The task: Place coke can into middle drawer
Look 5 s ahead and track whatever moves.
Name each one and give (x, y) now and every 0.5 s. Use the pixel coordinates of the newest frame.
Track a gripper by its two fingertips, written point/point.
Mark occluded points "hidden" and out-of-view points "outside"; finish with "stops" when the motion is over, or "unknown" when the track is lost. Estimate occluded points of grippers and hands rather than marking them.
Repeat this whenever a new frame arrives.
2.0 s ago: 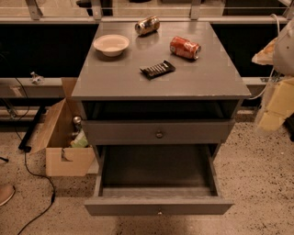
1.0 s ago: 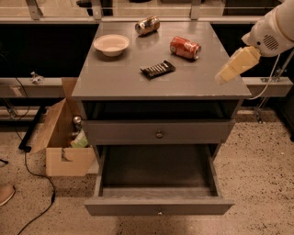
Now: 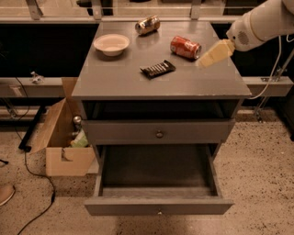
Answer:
red coke can: (186, 48) (186, 48) (186, 48) (186, 48) (186, 48) (184, 47) (178, 43) (174, 43) (169, 43) stops
black snack bar: (158, 70) (158, 70) (158, 70) (158, 70) (158, 70) (158, 70) (159, 70) (164, 65) (168, 61) stops
robot gripper: (198, 65)/(227, 34) (187, 60)/(218, 30) (178, 56)/(209, 28) (175, 56)/(205, 29) (171, 56)/(199, 30) (167, 60)/(194, 34) (165, 62)/(189, 37) (172, 57)/(185, 42) (182, 52)/(187, 43) (187, 43)/(190, 37) (183, 39)/(187, 33)

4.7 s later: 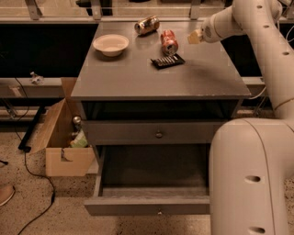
red coke can: (170, 43) (170, 43) (170, 43) (170, 43) (170, 43) (170, 43) (170, 43) (170, 43) (168, 43) (169, 38) (176, 25)
robot gripper: (188, 40)/(191, 35) (181, 38)/(185, 32) (170, 38)/(186, 26) (157, 42)/(192, 28) (153, 45)/(195, 35) (152, 46)/(194, 39) (150, 45)/(191, 40) (151, 47)/(185, 43) (156, 49)/(178, 46) (160, 45)/(176, 41) (169, 31)/(179, 24)

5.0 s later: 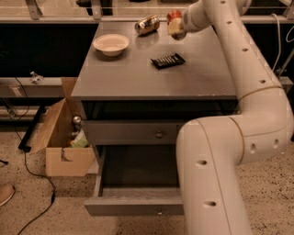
red coke can: (176, 25) (184, 16) (183, 15) (191, 18) (199, 20) (202, 29) (194, 51) (194, 56) (191, 68) (186, 87) (181, 113)
robot gripper: (169, 31)/(179, 24) (177, 24)/(182, 16) (178, 25)/(182, 16) (186, 27)/(190, 18) (193, 30)/(197, 20) (196, 39)/(200, 29) (189, 61)/(193, 51) (189, 65)/(193, 55) (188, 79)/(192, 68) (184, 101)/(189, 88) (178, 128)/(183, 114)

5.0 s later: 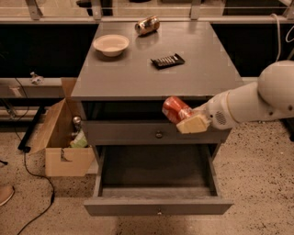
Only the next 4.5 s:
red coke can: (181, 113) (175, 130) (170, 146) (164, 159) (159, 167) (155, 171) (150, 172) (151, 181) (144, 172) (138, 160)
robot gripper: (178, 128)/(183, 114) (173, 144)/(177, 129) (169, 159)/(172, 145) (164, 172)/(166, 158) (159, 179)/(161, 166) (155, 182)/(158, 169) (150, 185)/(153, 171) (146, 190)/(157, 167) (147, 192)/(163, 161) (148, 191)/(168, 156)

